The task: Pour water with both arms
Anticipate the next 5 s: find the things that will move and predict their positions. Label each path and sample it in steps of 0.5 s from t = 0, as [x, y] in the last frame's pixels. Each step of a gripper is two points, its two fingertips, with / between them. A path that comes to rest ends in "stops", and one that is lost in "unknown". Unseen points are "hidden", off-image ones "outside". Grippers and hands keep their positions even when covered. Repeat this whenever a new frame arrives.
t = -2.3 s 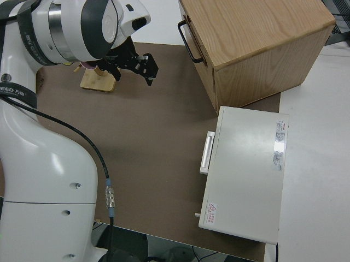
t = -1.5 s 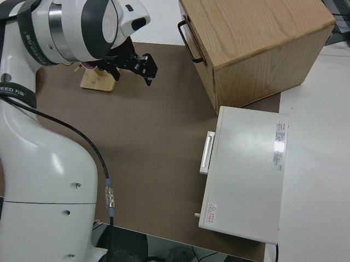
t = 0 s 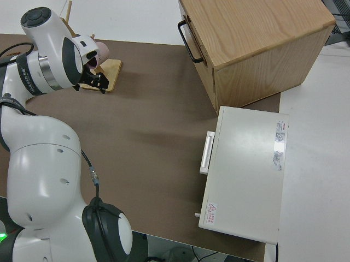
pink mug: [97, 55] [97, 55] [97, 55] [97, 55] [96, 53] [96, 50] [100, 50] [106, 53] [114, 66] [91, 86] [69, 106]
robot's right gripper: [104, 91]/[80, 88] [108, 77]/[86, 77] [111, 62]/[90, 64] [106, 54]/[95, 55] [103, 54]/[102, 54] [103, 52]/[102, 52] [106, 52]/[105, 52] [116, 53]/[115, 54] [123, 77]/[122, 77] [108, 100]/[106, 100] [70, 113]/[69, 113]

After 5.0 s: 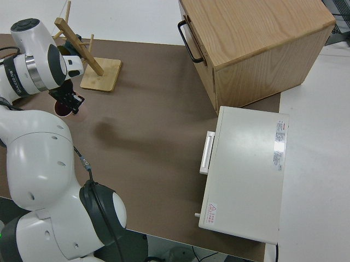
pink mug: [69, 106] [59, 111] [48, 115] [39, 118] stops
robot's left gripper: outside outside outside outside outside outside outside outside [6, 135]/outside [16, 134]/[4, 132] [21, 132]/[10, 130]
robot's right gripper: [70, 113]/[69, 113] [42, 120]/[41, 119] [38, 125]/[37, 124] [42, 126]/[38, 123] [44, 120]/[29, 108] [51, 102]/[33, 88] [103, 90]/[79, 80] [136, 88]/[108, 81] [142, 87]/[114, 81] [148, 86]/[120, 81] [168, 85]/[138, 82]

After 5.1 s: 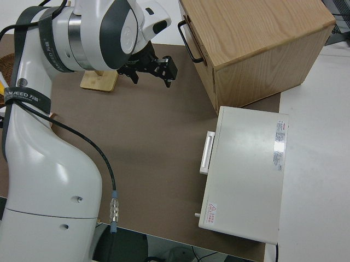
robot's left gripper: [20, 133]/[9, 131] [18, 133]/[6, 131] [20, 134]/[8, 131] [18, 134]/[6, 131] [17, 134]/[5, 131] [16, 135]/[4, 131] [13, 133]/[1, 130] [12, 132]/outside [12, 130]/outside [17, 129]/[5, 128] [3, 118]/outside
robot's right gripper: [168, 85]/[139, 82] [169, 85]/[139, 81] [158, 85]/[128, 81] stops

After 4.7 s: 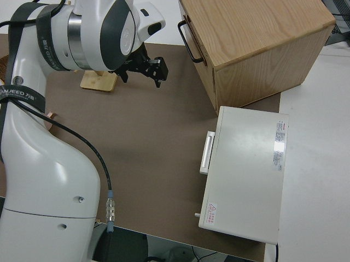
robot's left gripper: [15, 129]/[3, 127] outside outside outside outside outside outside outside outside outside outside

